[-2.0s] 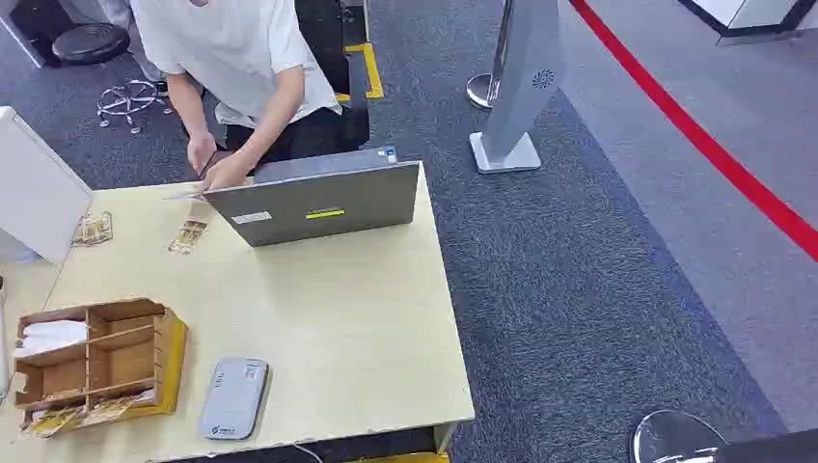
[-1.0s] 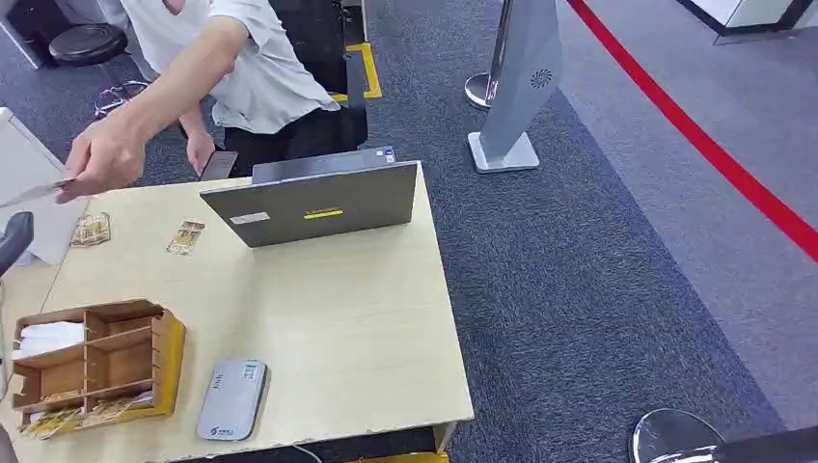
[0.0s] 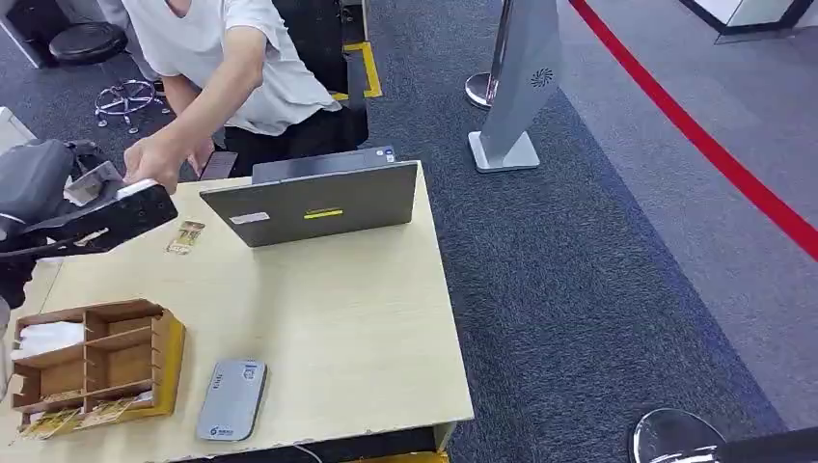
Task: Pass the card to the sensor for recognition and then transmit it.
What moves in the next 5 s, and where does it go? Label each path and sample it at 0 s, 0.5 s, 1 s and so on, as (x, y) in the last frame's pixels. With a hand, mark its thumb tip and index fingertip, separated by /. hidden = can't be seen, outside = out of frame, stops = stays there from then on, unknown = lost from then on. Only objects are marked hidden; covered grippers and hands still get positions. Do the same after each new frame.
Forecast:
white card: (91, 184) (98, 196) (144, 273) (193, 372) (210, 411) (210, 413) (154, 301) (67, 168) (82, 180) (212, 207) (213, 206)
black smartphone: (219, 166) (216, 165) (217, 160) (211, 159) (208, 161) (208, 161) (206, 160) (204, 161) (201, 160) (199, 160) (206, 159)
robot hand: (109, 187)/(97, 152) (112, 196)/(105, 169) (161, 268)/(158, 247) (210, 366)/(208, 347) (222, 407)/(219, 386) (221, 412)/(217, 390) (176, 290)/(172, 274) (85, 159)/(71, 129) (106, 183)/(64, 88) (161, 336)/(125, 246) (142, 430)/(109, 340)
human hand on the left: (204, 165)/(199, 175) (202, 165)/(197, 174) (214, 151)/(201, 163) (204, 155)/(193, 161) (206, 153)/(192, 162) (203, 156)/(190, 162) (196, 157)/(188, 162) (194, 154)/(186, 162) (188, 157)/(183, 161) (187, 157)/(182, 160) (201, 152)/(189, 160)
human hand on the right: (127, 176)/(133, 191) (202, 135)/(206, 145) (275, 151)/(283, 160) (289, 159)/(298, 168) (286, 159)/(295, 168) (285, 159)/(295, 168) (227, 139)/(228, 156) (143, 157)/(156, 180) (100, 164)/(107, 174) (220, 182)/(226, 192) (183, 32)/(176, 40)

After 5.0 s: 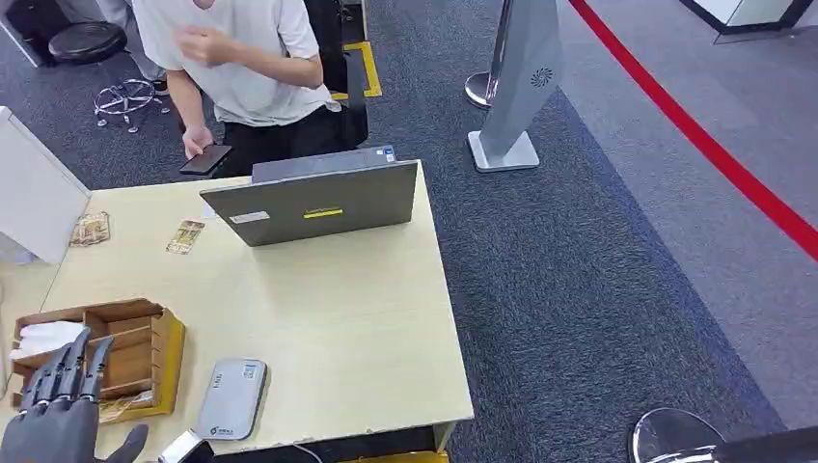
gold patterned card: (109, 411) (109, 411) (109, 411) (109, 411) (109, 411) (109, 411) (111, 404) (102, 326) (14, 125) (17, 151) (90, 186)
robot hand: (142, 430)/(109, 340) (137, 436)/(88, 359) (128, 436)/(74, 365) (97, 439)/(36, 372) (98, 427)/(41, 361) (105, 423)/(69, 376) (97, 413)/(88, 398) (86, 339)/(83, 324) (0, 142)/(0, 123) (3, 179)/(0, 145) outside
human hand on the right: (183, 32)/(176, 40) (179, 0)/(169, 0) (190, 0)/(182, 0) (189, 0)/(176, 1) (194, 0)/(179, 1) (192, 0)/(176, 0) (193, 0)/(178, 0) (189, 0)/(175, 0) (153, 65)/(141, 77) (42, 111)/(28, 151) (110, 162)/(97, 181)

